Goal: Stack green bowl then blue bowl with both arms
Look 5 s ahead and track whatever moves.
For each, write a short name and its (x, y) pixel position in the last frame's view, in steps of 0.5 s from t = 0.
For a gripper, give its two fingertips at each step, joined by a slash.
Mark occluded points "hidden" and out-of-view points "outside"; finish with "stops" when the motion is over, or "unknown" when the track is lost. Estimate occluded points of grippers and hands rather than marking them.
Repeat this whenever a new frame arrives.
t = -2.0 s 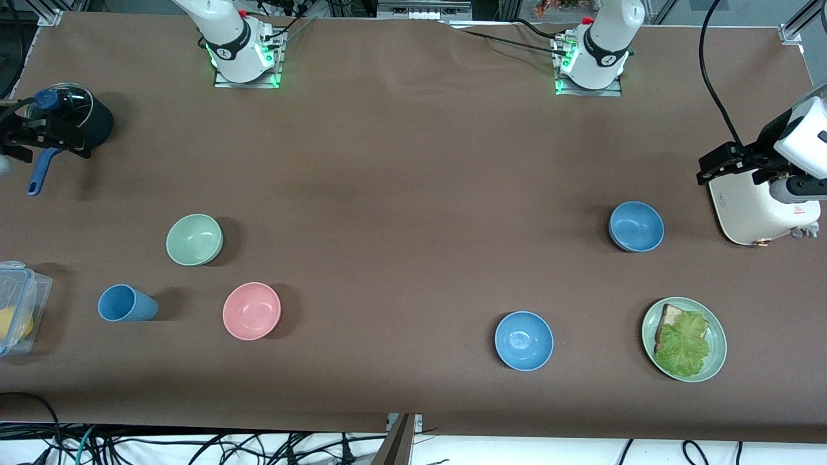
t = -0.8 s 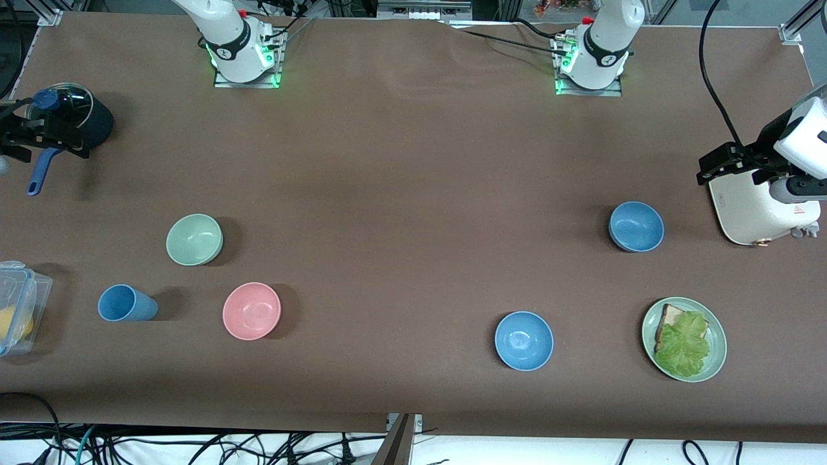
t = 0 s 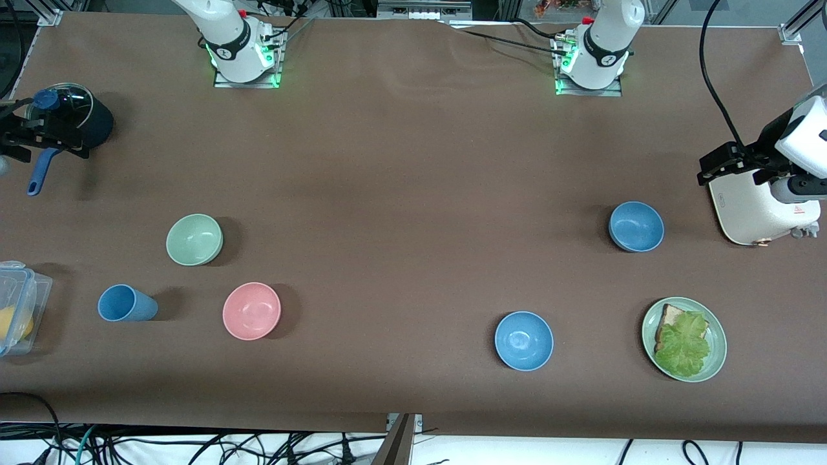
robot's right gripper: (31, 157)/(85, 153) (31, 157)/(85, 153) (31, 157)/(85, 153) (31, 157)/(85, 154) (30, 160)/(84, 157) (48, 180)/(99, 177) (81, 216)/(126, 214) (119, 234)/(158, 232) (138, 236)/(174, 234) (149, 238)/(183, 238) (161, 242)/(181, 242)

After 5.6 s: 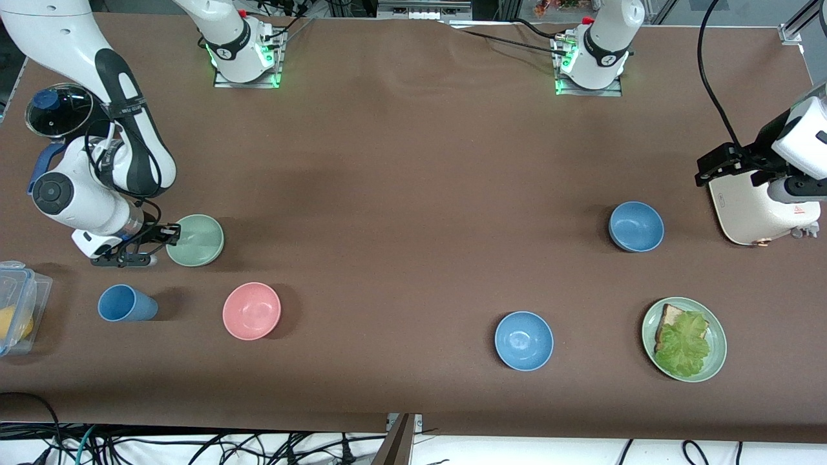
green bowl: (195, 240) (213, 234) (288, 223) (346, 218) (390, 213) (400, 211) stops
robot's right gripper: (170, 242)/(172, 242) (185, 237)/(187, 237) (265, 225)/(267, 225) (327, 215)/(329, 215) (367, 211)/(369, 211) (378, 209)/(379, 210) (376, 212)/(386, 213) (343, 223)/(378, 225) (203, 245)/(246, 240) (128, 236)/(175, 234) (51, 207)/(103, 208)

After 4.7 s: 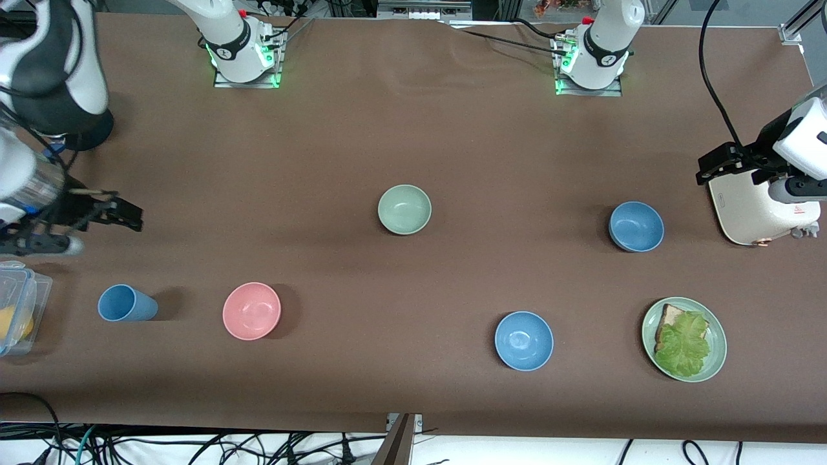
robot's left gripper: (700, 180)/(751, 179) (700, 179)/(751, 178) (697, 174)/(748, 173) (694, 177)/(744, 176) (696, 180)/(744, 186) (667, 208)/(708, 216) (657, 229)/(692, 239) (649, 237)/(674, 243) (660, 238)/(664, 239) (662, 235)/(663, 236) (671, 239)/(673, 240)
robot's right gripper: (85, 225)/(135, 226) (31, 191)/(85, 193) (28, 173)/(82, 175) stops

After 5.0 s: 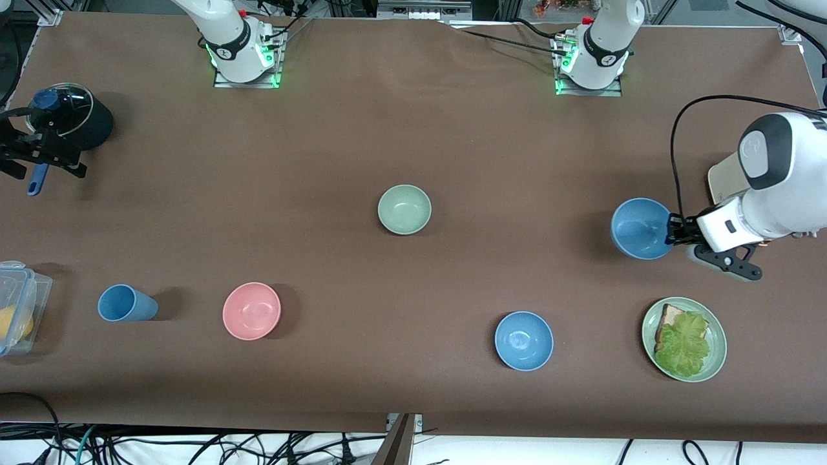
blue bowl: (642, 229) (537, 225) (449, 216) (428, 212) (414, 210) (404, 208) stops
robot's left gripper: (668, 240)/(670, 241) (572, 239)/(574, 240) (471, 223)/(473, 223) (424, 199)/(425, 199) (430, 215)/(432, 216) (429, 213)/(431, 214) (421, 210)/(434, 213) (428, 200)/(465, 206) (522, 204)/(568, 205) (634, 201)/(685, 197) (675, 175)/(724, 172)

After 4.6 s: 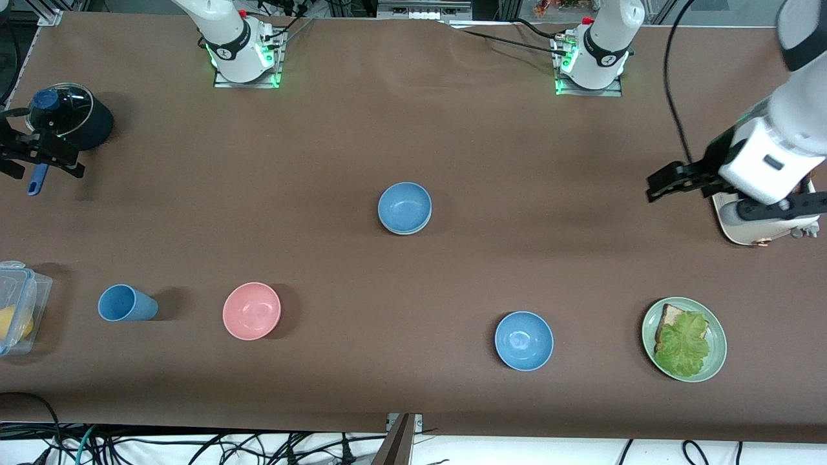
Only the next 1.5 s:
robot's left gripper: (652, 195)/(702, 191) (673, 169)/(722, 167) (670, 161)/(719, 159) (678, 168)/(726, 165)

